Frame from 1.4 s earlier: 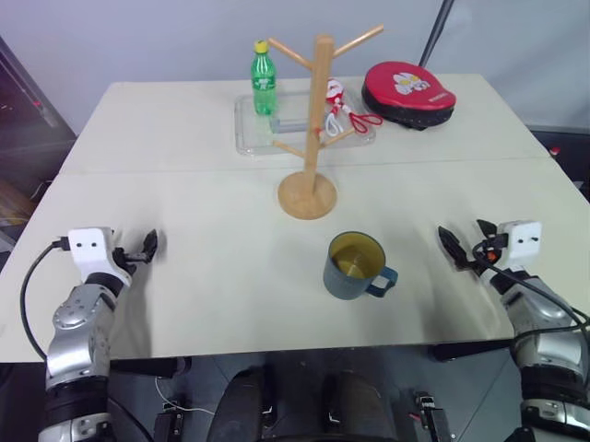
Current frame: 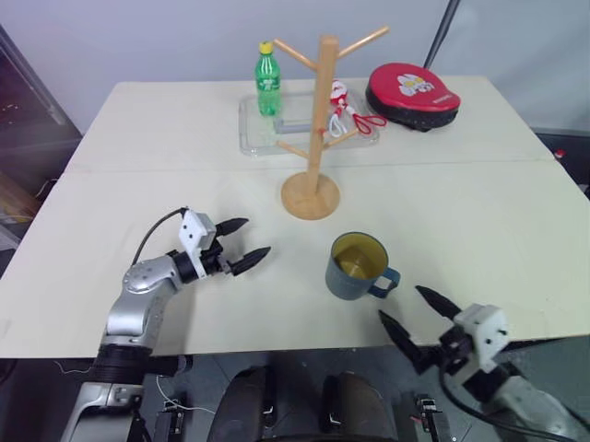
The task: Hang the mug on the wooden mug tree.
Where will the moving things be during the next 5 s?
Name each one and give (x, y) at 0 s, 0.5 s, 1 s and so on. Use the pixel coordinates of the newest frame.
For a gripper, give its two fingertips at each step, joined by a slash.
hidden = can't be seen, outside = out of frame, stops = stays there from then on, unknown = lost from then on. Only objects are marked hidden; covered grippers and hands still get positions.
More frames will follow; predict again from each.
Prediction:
blue mug with yellow interior: (360, 267) (360, 267) (360, 267) (361, 268) (364, 270) (340, 244) (311, 202) (308, 168) (298, 163) (296, 162) (306, 163)
left gripper: (249, 219)/(271, 247) (270, 246)/(284, 285) (286, 272)/(294, 320) (287, 269)/(297, 318) (289, 264)/(299, 313) (269, 247)/(282, 291) (244, 222)/(261, 259) (236, 190)/(257, 228) (236, 175)/(258, 216) (236, 172)/(259, 213) (211, 181)/(239, 208)
right gripper: (378, 309)/(415, 285) (372, 292)/(412, 273) (376, 282)/(417, 267) (379, 279)/(410, 267) (383, 279)/(394, 273) (361, 234)/(368, 230) (338, 176)/(344, 173) (334, 150)/(340, 147) (320, 144)/(326, 141) (314, 143)/(321, 139) (346, 168)/(365, 155)

